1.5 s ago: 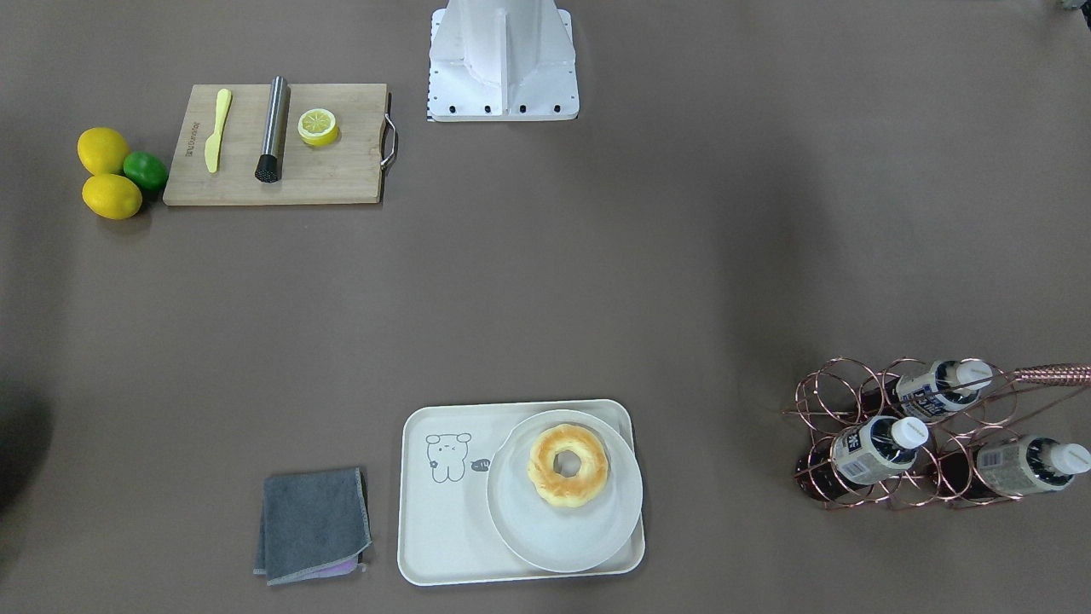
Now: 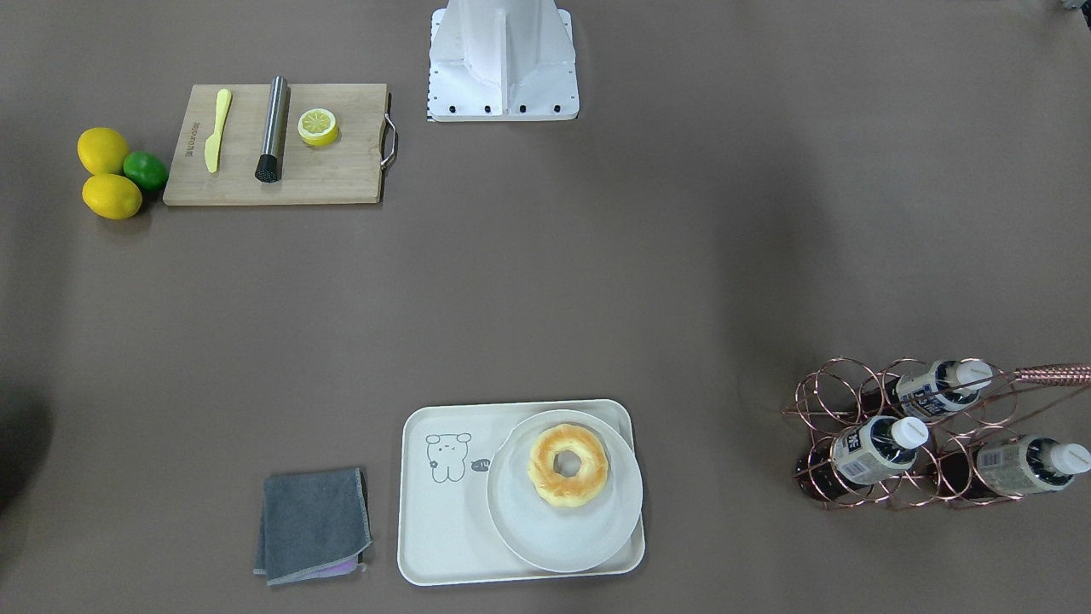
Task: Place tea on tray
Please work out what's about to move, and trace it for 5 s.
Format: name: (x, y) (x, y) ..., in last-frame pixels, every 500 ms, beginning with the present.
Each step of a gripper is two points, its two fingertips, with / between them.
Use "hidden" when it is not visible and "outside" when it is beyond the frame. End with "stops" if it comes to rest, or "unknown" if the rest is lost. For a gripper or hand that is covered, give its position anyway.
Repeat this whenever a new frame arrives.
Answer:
robot's left gripper: outside outside outside outside outside outside outside outside outside outside/(1086, 239) (1089, 264)/(1010, 250)

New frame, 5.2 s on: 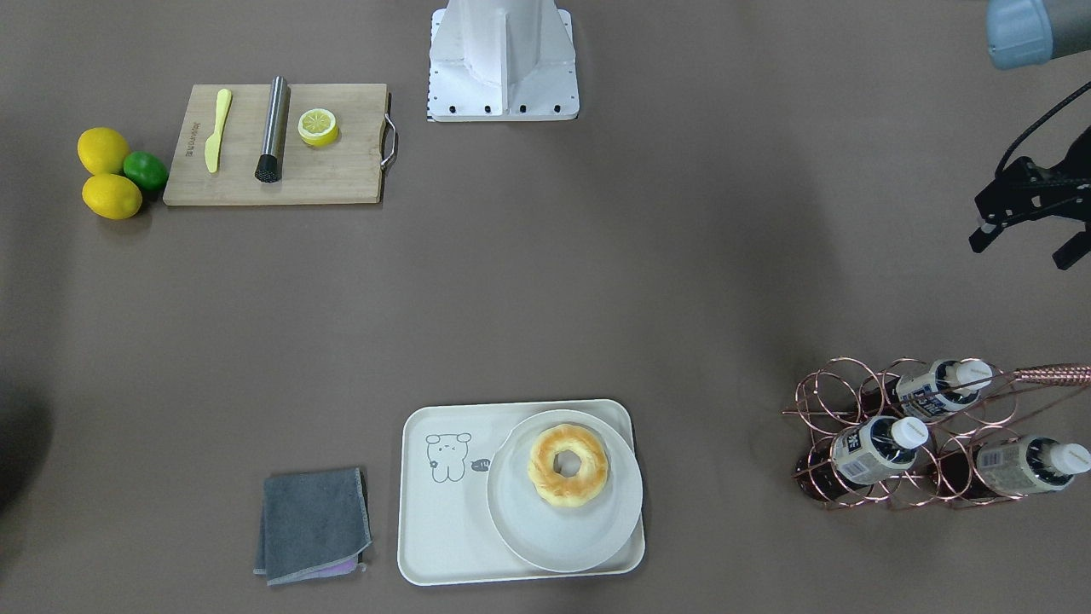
robot's left gripper: (1053, 266)/(975, 250) (1010, 282)/(939, 267) (1008, 304)/(940, 284) (1037, 321)/(964, 311) (1014, 339)/(936, 333) (999, 353)/(920, 347) (996, 371)/(922, 363) (1003, 376)/(933, 368) (990, 379)/(943, 374) (988, 381)/(959, 378) (1026, 370)/(996, 366)

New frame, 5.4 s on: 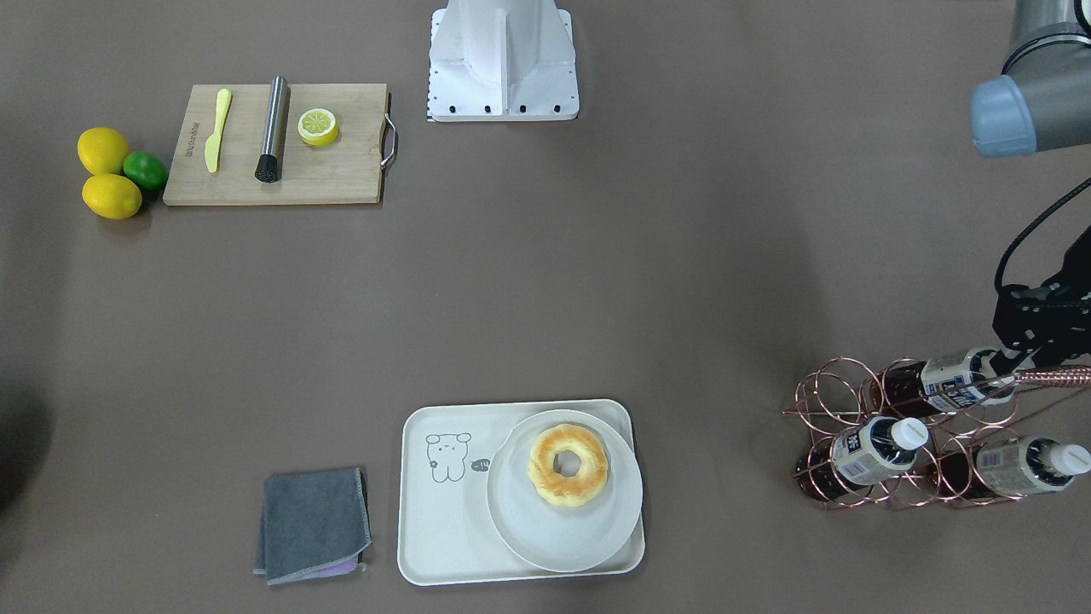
tea bottle with white cap: (948, 382) (956, 329) (863, 293) (723, 265) (583, 237) (541, 233) (529, 235) stops
robot's left gripper: (1056, 340)/(1024, 336) (1047, 288)/(1014, 284) (925, 242)/(896, 238) (731, 204)/(703, 205) (599, 186)/(572, 188) (552, 192)/(527, 194) (540, 193)/(515, 195) (535, 193)/(510, 194) (536, 195)/(511, 196) (541, 198)/(508, 200) (561, 191)/(489, 193)

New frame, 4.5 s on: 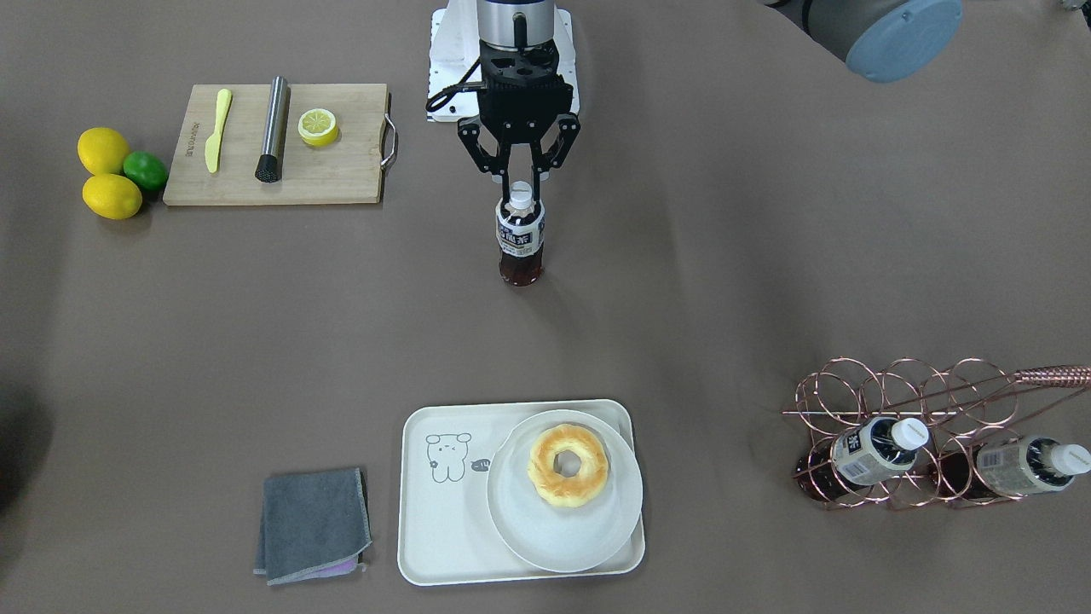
robot's left gripper: (541, 198)/(508, 200) (561, 191)/(489, 193) (636, 207)/(559, 208) (715, 254)/(641, 252) (829, 281)/(757, 286) (1057, 259)/(977, 258) outside outside stops
robot's right gripper: outside outside outside outside outside (119, 254)/(32, 264) (335, 212)/(251, 224) (469, 178)/(390, 187) (530, 177)/(454, 183) (548, 185)/(475, 189) (556, 188)/(487, 194)

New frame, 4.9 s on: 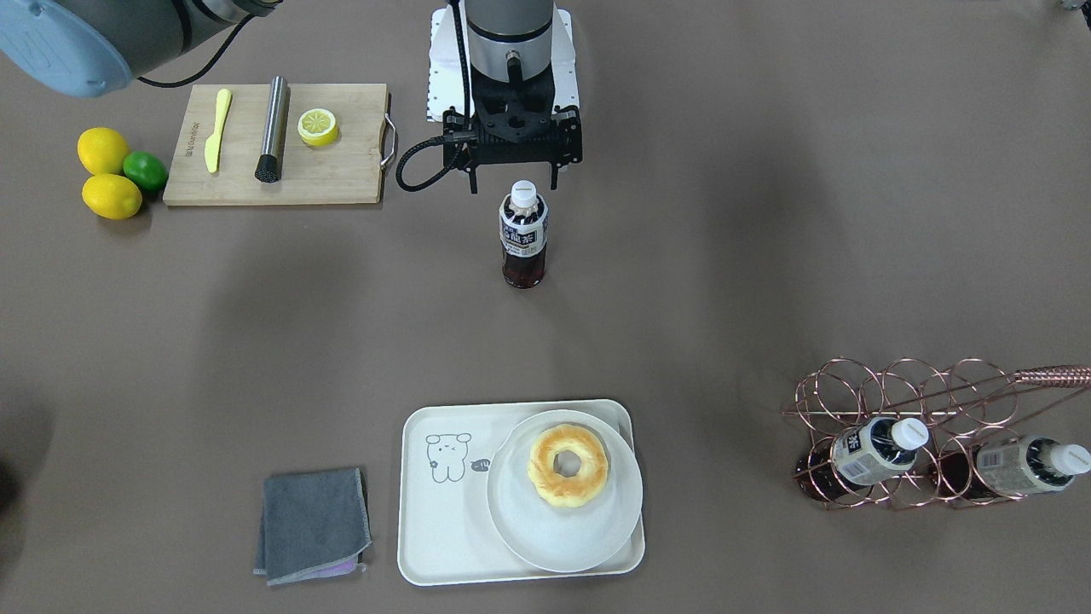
tea bottle with white cap: (523, 237) (523, 237) (523, 237) (523, 237) (523, 237) (523, 237) (523, 237) (523, 237) (518, 247) (509, 264) (483, 323)
robot's right gripper: (556, 188)/(486, 194) (549, 193)/(495, 197) (543, 198)/(501, 201) (542, 202)/(499, 206) (542, 203)/(499, 206) (543, 200)/(504, 203) (540, 201)/(508, 204) (539, 202)/(508, 204) (538, 202)/(513, 204) (523, 220)/(494, 223) (466, 332)/(433, 334)

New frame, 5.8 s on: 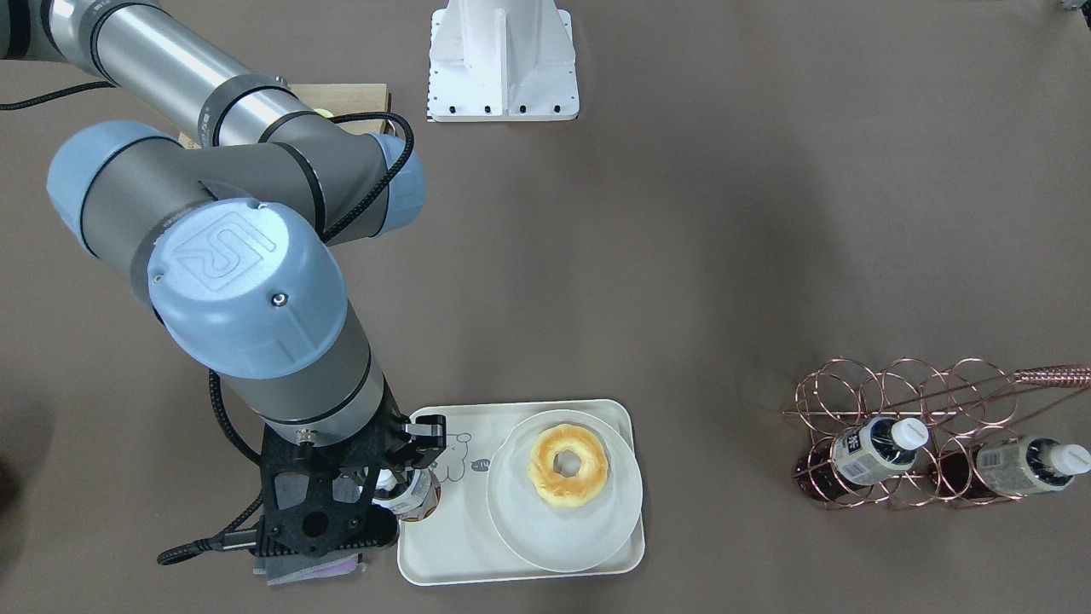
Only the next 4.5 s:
tea bottle with white cap: (409, 493) (418, 487) (427, 482) stops
robot's right gripper: (401, 474)/(367, 478) (429, 466)/(397, 470) (436, 465)/(404, 470) (455, 461)/(388, 470) (438, 444)/(341, 456) (270, 374)/(167, 385) (21, 336)/outside outside outside outside

